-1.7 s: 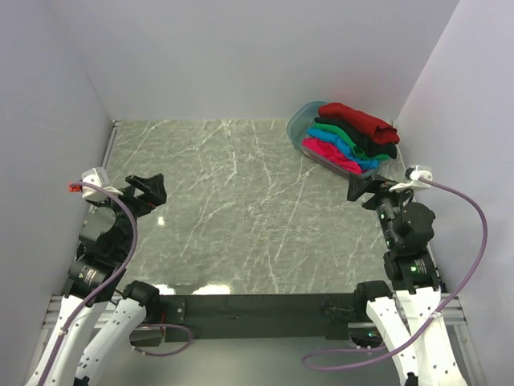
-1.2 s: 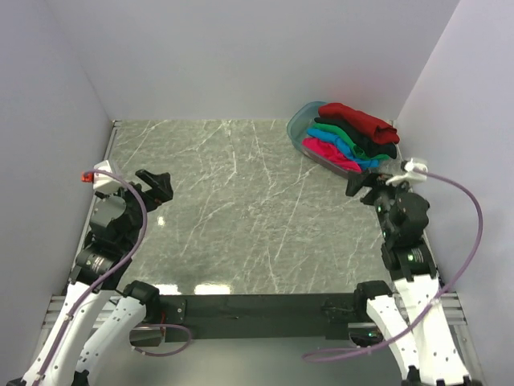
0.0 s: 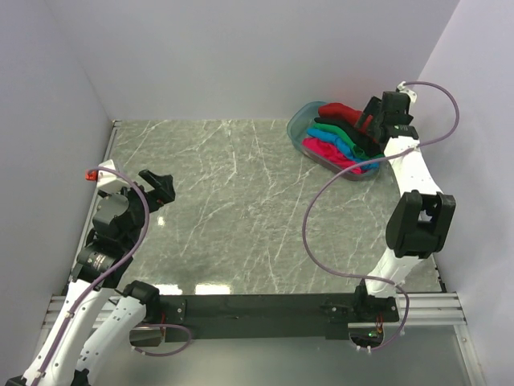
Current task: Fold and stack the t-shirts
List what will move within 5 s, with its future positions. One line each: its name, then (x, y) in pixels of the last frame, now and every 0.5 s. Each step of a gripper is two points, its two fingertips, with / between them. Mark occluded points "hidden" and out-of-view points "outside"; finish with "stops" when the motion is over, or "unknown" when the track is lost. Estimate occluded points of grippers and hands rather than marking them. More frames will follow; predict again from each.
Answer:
red t-shirt: (361, 122) (360, 120) (356, 117) (294, 157) (285, 179) (286, 189) (286, 189) (286, 189) (283, 186) (276, 186) (260, 183)
robot's left gripper: (143, 186)/(170, 176) (143, 186)/(169, 176) (144, 186)/(171, 176) (145, 185)/(171, 175) (196, 194)/(219, 192) (245, 196)/(266, 199) (274, 190)/(287, 192) (284, 188)/(292, 189) (270, 172)/(270, 172) (240, 157)/(240, 157) (224, 155)/(224, 155)
robot's right gripper: (364, 124)/(385, 135) (367, 125)/(367, 125) (368, 85)/(368, 85) (309, 93)/(309, 93) (282, 174)/(301, 175) (292, 199)/(311, 201) (299, 198)/(318, 200) (303, 199)/(323, 201) (299, 208)/(318, 210) (282, 218)/(298, 219) (284, 222)/(284, 222)

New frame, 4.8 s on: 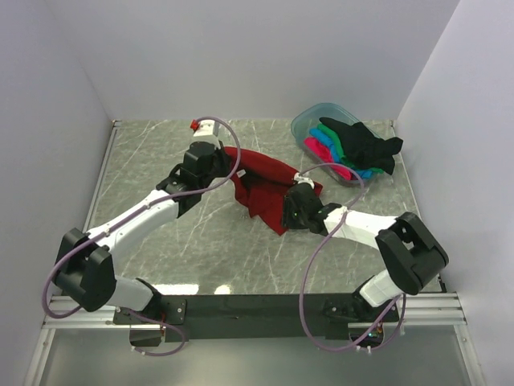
red t-shirt: (271, 187) (244, 178) (217, 168) (225, 186) (224, 189) (223, 190) (223, 190) (224, 190) (225, 190) (225, 186) (221, 181)
robot's left gripper: (230, 158)/(230, 158) (207, 152)/(207, 152) (146, 125)/(146, 125) (151, 135)/(151, 135) (143, 154)/(165, 145) (137, 211)/(155, 197) (144, 236)/(158, 221) (150, 239)/(156, 231) (155, 232)/(155, 232) (138, 170)/(138, 170) (135, 180)/(135, 180)
robot's right gripper: (281, 222)/(290, 222) (285, 215)/(285, 215) (316, 152)/(316, 152) (312, 173)/(312, 173) (303, 178)/(303, 178) (303, 176)/(303, 176) (303, 180)/(303, 180) (310, 180)/(310, 180) (310, 180)/(310, 180) (313, 152)/(313, 152) (292, 182)/(310, 184)

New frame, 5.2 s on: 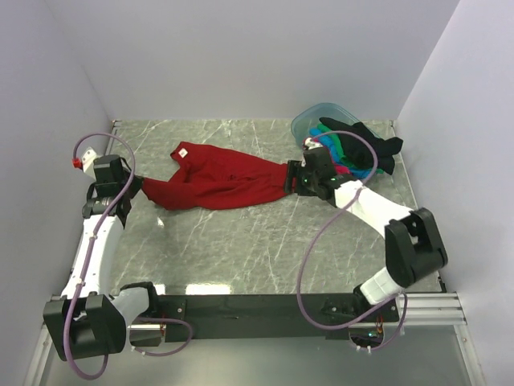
red t-shirt: (220, 179) (220, 179) (220, 179) (222, 186) (224, 197) (226, 198) (222, 195) (220, 193) stops
robot's left gripper: (136, 179)/(136, 179) (138, 179)/(138, 179) (138, 177)/(138, 177) (122, 171)/(122, 171) (84, 158)/(84, 158) (99, 170)/(99, 170) stops
robot's right gripper: (284, 188)/(301, 189) (264, 175)/(279, 175) (279, 182)/(279, 182) (323, 157)/(323, 157) (354, 153)/(354, 153) (313, 127)/(313, 127) (270, 149)/(285, 149) (264, 188)/(279, 187) (257, 212)/(272, 210) (268, 209)/(268, 209) (269, 169)/(280, 168)

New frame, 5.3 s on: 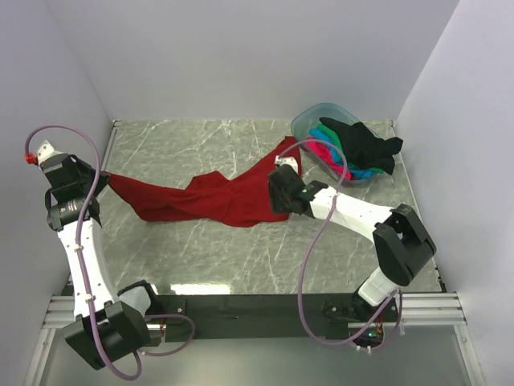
red t-shirt: (223, 193) (223, 193) (224, 193) (225, 192) (233, 201) (235, 200) (234, 198) (234, 198) (234, 198) (232, 196) (233, 192)
robot's left gripper: (101, 173)/(101, 173) (102, 173)/(102, 173) (102, 173)/(102, 173) (106, 171)/(106, 171) (116, 166)/(116, 166) (118, 177)/(118, 177) (117, 178)/(117, 178) (116, 179)/(116, 179) (116, 179)/(116, 179) (115, 178)/(115, 178) (113, 160)/(113, 160)
robot's right gripper: (276, 207)/(290, 205) (271, 216)/(286, 214) (278, 215)/(278, 215) (297, 209)/(297, 209) (311, 222)/(311, 222) (287, 187)/(289, 187) (287, 190)/(298, 190) (289, 193)/(297, 193) (290, 196)/(290, 196) (298, 182)/(298, 182) (335, 168)/(335, 168)

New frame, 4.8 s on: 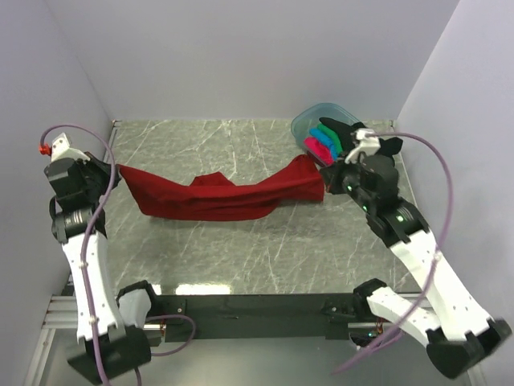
red t-shirt: (222, 192) (254, 192) (290, 218) (319, 247) (319, 246) (319, 246) (319, 246) (318, 247) (312, 245) (299, 242) (267, 229)
robot's left gripper: (115, 166)/(115, 166) (99, 142)/(99, 142) (93, 129)/(93, 129) (145, 185)/(149, 183) (186, 156)/(193, 155) (264, 228)/(281, 230) (275, 250)/(292, 252) (269, 259)/(287, 261) (272, 259)/(281, 259) (262, 244)/(262, 244) (227, 202)/(227, 202)
robot's right gripper: (322, 169)/(322, 169) (376, 152)/(376, 152) (390, 147)/(390, 147) (335, 154)/(335, 154) (327, 150)/(327, 150) (326, 152)/(326, 152) (328, 156)/(328, 156) (328, 158)/(328, 158) (328, 159)/(328, 159) (324, 164)/(324, 164) (310, 182)/(310, 182)

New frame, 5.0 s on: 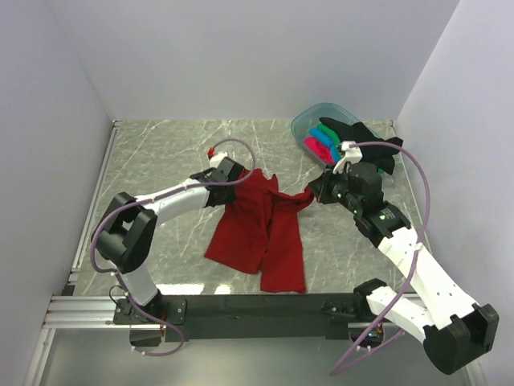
red t-shirt: (263, 228) (262, 228) (262, 228) (262, 228) (264, 226) (248, 206) (244, 193) (247, 197) (223, 152) (188, 117) (193, 152)
robot's left gripper: (227, 199)/(227, 199) (195, 223)/(213, 219) (196, 246)/(212, 242) (200, 248)/(211, 245) (206, 229)/(206, 229) (164, 143)/(164, 143) (128, 108)/(128, 108) (113, 110)/(113, 110) (121, 76)/(121, 76) (69, 57)/(69, 57) (126, 193)/(126, 193)
robot's right gripper: (310, 183)/(310, 183) (314, 187)/(314, 187) (313, 188)/(313, 188) (313, 190)/(313, 190) (316, 191)/(316, 191) (323, 161)/(323, 161) (347, 143)/(347, 143) (371, 143)/(371, 143) (296, 83)/(296, 83) (291, 54)/(291, 54) (270, 185)/(270, 185)

